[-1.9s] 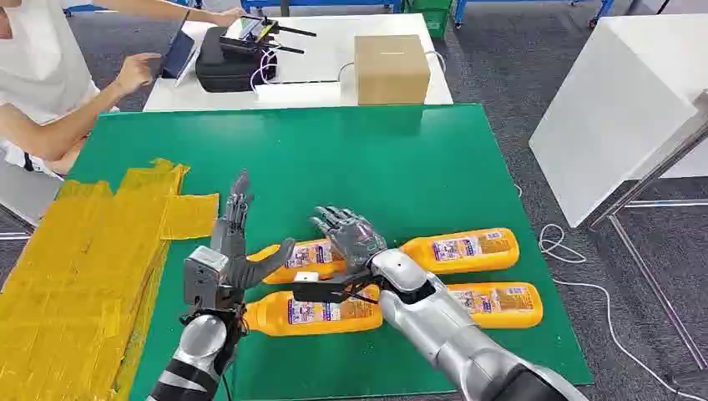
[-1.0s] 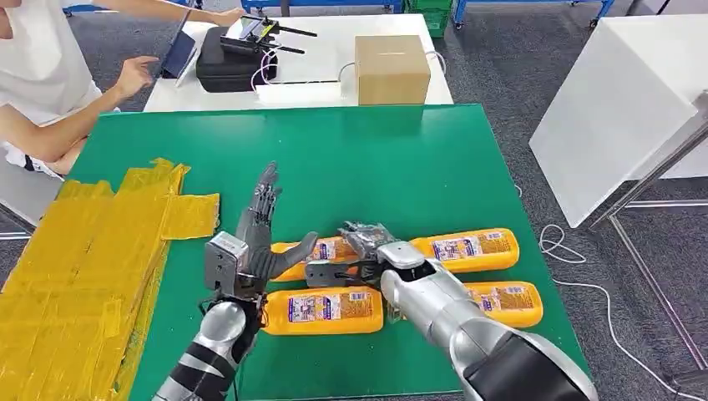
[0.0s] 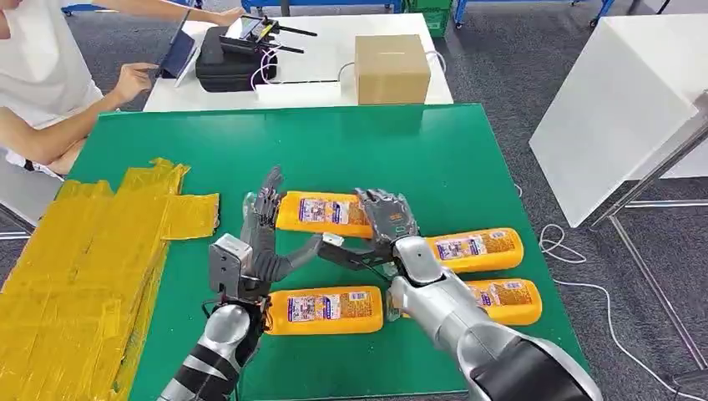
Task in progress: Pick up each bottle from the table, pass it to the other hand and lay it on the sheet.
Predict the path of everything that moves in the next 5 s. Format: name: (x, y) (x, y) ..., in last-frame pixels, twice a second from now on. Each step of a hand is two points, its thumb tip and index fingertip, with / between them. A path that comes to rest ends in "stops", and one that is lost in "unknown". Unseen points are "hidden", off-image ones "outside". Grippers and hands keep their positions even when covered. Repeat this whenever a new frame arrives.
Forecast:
orange detergent bottle: (323, 215) (342, 182) (342, 166) (313, 174) (284, 186) (255, 197) (225, 206) (194, 213) (162, 219) (145, 239) (145, 254)
left robot hand: (320, 237)/(278, 167) (319, 240)/(279, 171) (318, 237)/(281, 169) (307, 226)/(276, 162) (284, 213)/(258, 160) (262, 201)/(240, 158) (239, 197)/(222, 162) (216, 205)/(205, 172) (193, 213)/(187, 183) (180, 233)/(178, 207) (181, 249)/(177, 219)
right robot hand: (360, 240)/(356, 191) (369, 224)/(383, 178) (363, 220)/(386, 174) (341, 232)/(357, 182) (326, 244)/(333, 188) (310, 255)/(309, 194) (305, 261)/(307, 192) (315, 259)/(338, 179) (325, 256)/(369, 167) (338, 258)/(391, 167) (343, 266)/(388, 177)
human hand on the left: (149, 82)/(159, 66) (145, 79)/(152, 62) (155, 78)/(161, 62) (173, 80)/(183, 65) (175, 77)/(185, 63) (176, 75)/(186, 61) (177, 73)/(188, 62) (177, 73)/(191, 68) (177, 73)/(195, 74) stops

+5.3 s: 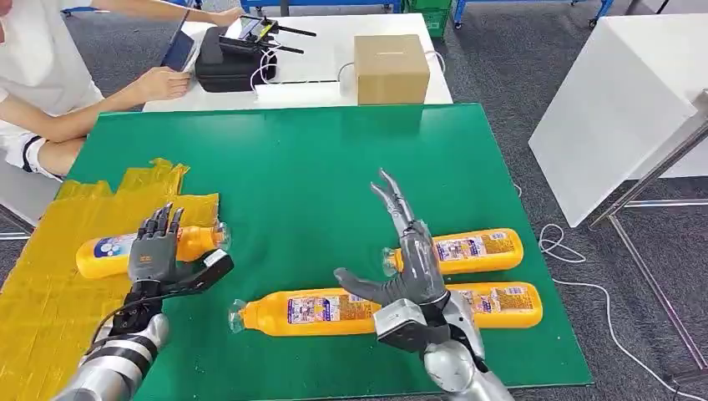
orange detergent bottle: (311, 311) (311, 311) (311, 311) (311, 311) (303, 304) (293, 291) (307, 260) (320, 229) (347, 201) (365, 187) (347, 189)
left robot hand: (188, 246)/(181, 208) (194, 248)/(186, 206) (211, 241)/(202, 190) (225, 230)/(212, 177) (259, 231)/(220, 166) (254, 223)/(206, 145) (248, 226)/(197, 147) (241, 229)/(189, 149) (246, 229)/(204, 152) (264, 226)/(242, 156) (273, 229)/(258, 155)
right robot hand: (336, 273)/(372, 184) (316, 310)/(309, 231) (323, 333)/(299, 265) (334, 339)/(303, 280) (327, 331)/(303, 274) (314, 321)/(291, 268) (324, 297)/(316, 241) (335, 272)/(340, 214) (350, 249)/(375, 192) (357, 238)/(397, 183) (344, 239)/(378, 182)

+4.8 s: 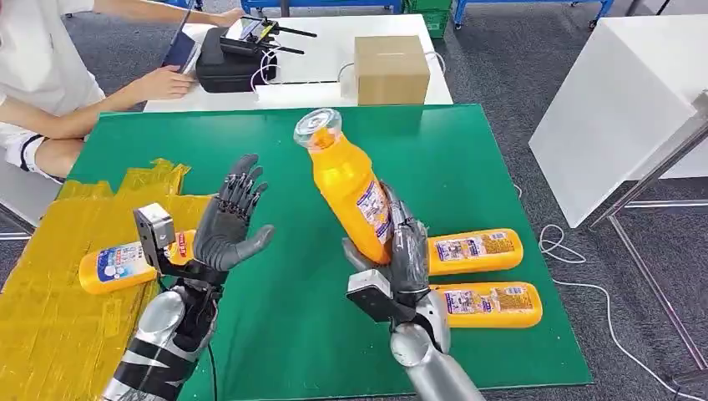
orange detergent bottle: (351, 189) (342, 187) (308, 200) (262, 222) (255, 223) (252, 225) (250, 224) (180, 203) (171, 207) (162, 212) (154, 202)
left robot hand: (271, 228)/(254, 156) (277, 230)/(264, 154) (281, 235)/(274, 152) (274, 240)/(277, 152) (274, 233)/(275, 159) (271, 227)/(252, 184) (269, 220)/(252, 184) (200, 188)/(175, 170) (177, 208)/(173, 176) (153, 227)/(170, 182) (153, 219)/(170, 170)
right robot hand: (345, 240)/(383, 183) (342, 237)/(372, 181) (319, 248)/(339, 186) (289, 267)/(300, 202) (283, 269)/(288, 204) (281, 269)/(280, 204) (278, 273)/(281, 205) (281, 281)/(311, 194) (311, 275)/(351, 188) (341, 268)/(391, 183) (354, 265)/(407, 181)
human hand on the left: (179, 68)/(195, 80) (179, 70)/(195, 82) (176, 73)/(187, 80) (174, 72)/(186, 79) (181, 57)/(193, 82) (176, 65)/(191, 81) (158, 73)/(169, 81) (82, 93)/(88, 102) (62, 113)/(65, 128) (43, 133)/(42, 154) (37, 141)/(35, 163)
human hand on the right: (228, 24)/(244, 13) (228, 24)/(244, 13) (228, 24)/(244, 13) (228, 24)/(244, 12) (228, 24)/(244, 12) (228, 24)/(244, 12) (228, 24)/(244, 12) (229, 24)/(244, 12) (144, 75)/(164, 79) (58, 125)/(83, 145) (31, 141)/(50, 168)

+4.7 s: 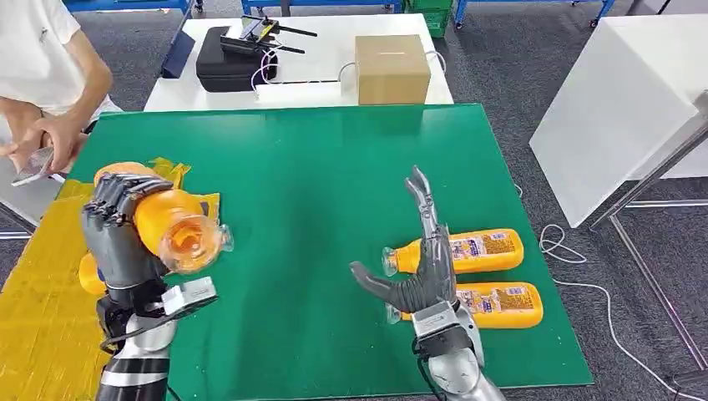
orange detergent bottle: (158, 214) (152, 194) (145, 174) (146, 174) (122, 173) (107, 187) (122, 200) (139, 208) (142, 185) (145, 170) (145, 170)
left robot hand: (144, 235)/(169, 184) (159, 209)/(170, 161) (175, 183)/(171, 138) (177, 182)/(175, 140) (153, 174)/(146, 135) (135, 188)/(127, 152) (149, 206)/(140, 168) (161, 225)/(153, 171) (169, 233)/(155, 179) (172, 216)/(144, 162) (159, 140)/(87, 84)
right robot hand: (353, 266)/(407, 181) (354, 264)/(408, 181) (355, 263)/(408, 181) (351, 263)/(402, 179) (340, 254)/(387, 168) (333, 253)/(376, 168) (329, 255)/(368, 170) (326, 255)/(366, 171) (326, 256)/(366, 173) (328, 256)/(366, 175) (343, 249)/(377, 174)
human hand on the left: (35, 141)/(33, 164) (39, 141)/(35, 162) (42, 142)/(38, 161) (41, 145)/(39, 162) (35, 147)/(33, 162) (35, 148)/(33, 163) (35, 148)/(33, 163) (37, 148)/(34, 163) (40, 148)/(35, 164) (37, 150)/(29, 170) (29, 161)/(18, 185)
human hand on the right: (24, 145)/(51, 172) (36, 138)/(49, 165) (48, 131)/(48, 158) (53, 133)/(49, 161) (46, 138)/(38, 163) (46, 138)/(38, 163) (46, 138)/(38, 163) (46, 138)/(39, 163) (49, 131)/(45, 156) (57, 129)/(65, 153) (121, 220)/(138, 230)

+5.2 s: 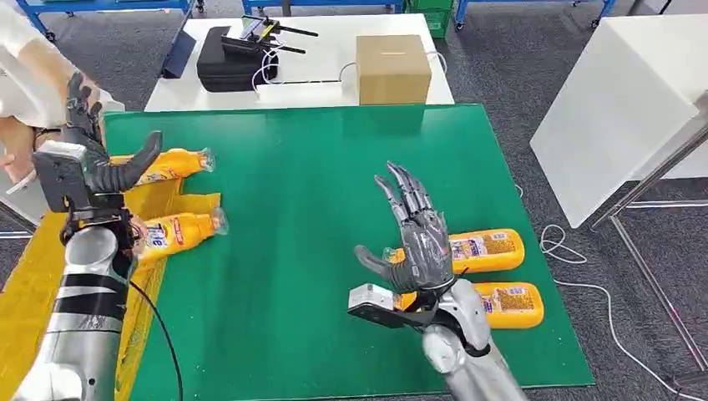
orange detergent bottle: (150, 238) (163, 137) (194, 103) (199, 112) (208, 111) (173, 83) (162, 84) (161, 82) (171, 83) stops
orange detergent bottle: (145, 170) (140, 163) (165, 143) (174, 140) (184, 133) (128, 85) (114, 78) (114, 69) (123, 78) (126, 81) (128, 82)
left robot hand: (158, 133)/(79, 73) (178, 197)/(138, 128) (209, 210)/(173, 137) (219, 208)/(185, 136) (226, 204)/(195, 133) (227, 207)/(195, 138) (224, 213)/(192, 147) stops
right robot hand: (357, 249)/(375, 177) (426, 254)/(441, 181) (458, 237)/(477, 185) (452, 237)/(465, 186) (451, 234)/(460, 183) (443, 225)/(448, 164) (434, 235)/(438, 171) (433, 246)/(443, 180) (447, 245)/(451, 186) (448, 249)/(450, 190) (445, 255)/(447, 194)
human hand on the left: (25, 161)/(17, 184) (24, 152)/(16, 171) (64, 144)/(61, 163) (60, 151)/(56, 172) (53, 157)/(45, 178) (52, 158)/(45, 179) (54, 157)/(47, 178) (54, 157)/(48, 179) (53, 158)/(48, 181) (50, 157)/(44, 178) (46, 154)/(40, 174)
human hand on the right: (127, 228)/(144, 239) (100, 123)/(153, 135) (120, 140)/(158, 145) (144, 133)/(184, 133) (158, 124)/(198, 120) (125, 79)/(155, 78) (119, 76)/(154, 81) (127, 72)/(177, 76) (129, 72)/(159, 88) (106, 91)/(125, 112) (79, 114)/(88, 139)

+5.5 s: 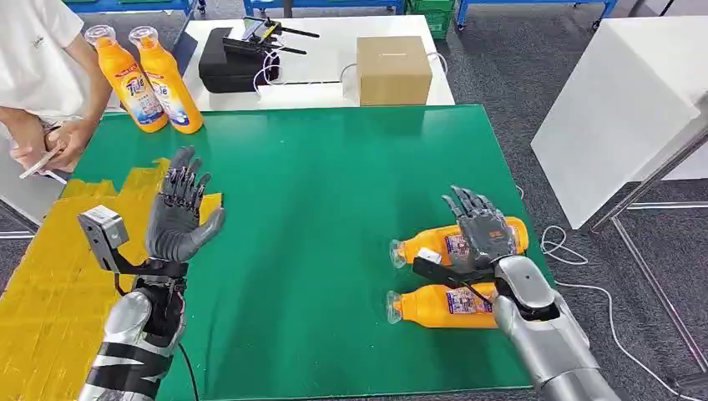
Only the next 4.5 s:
orange detergent bottle: (464, 244) (465, 235) (466, 234) (467, 238) (466, 238) (459, 237) (449, 214) (446, 176) (417, 167) (350, 173)
left robot hand: (222, 209)/(190, 147) (224, 207)/(194, 145) (225, 204)/(197, 142) (228, 200)/(199, 140) (228, 199)/(197, 139) (227, 199)/(196, 140) (232, 205)/(204, 144) (249, 222)/(228, 156) (299, 249)/(292, 170) (318, 247)/(310, 166)
right robot hand: (441, 261)/(445, 197) (456, 257)/(458, 205) (467, 254)/(467, 211) (470, 255)/(467, 213) (471, 255)/(469, 216) (466, 255)/(464, 216) (456, 238)/(461, 194) (442, 209)/(471, 164) (386, 202)/(439, 181) (331, 212)/(376, 179)
human hand on the left: (42, 152)/(35, 170) (52, 148)/(40, 167) (56, 147)/(43, 166) (53, 151)/(44, 167) (52, 150)/(43, 167) (50, 150)/(41, 167) (50, 150)/(41, 166) (50, 150)/(41, 166) (48, 150)/(41, 166) (55, 144)/(43, 164)

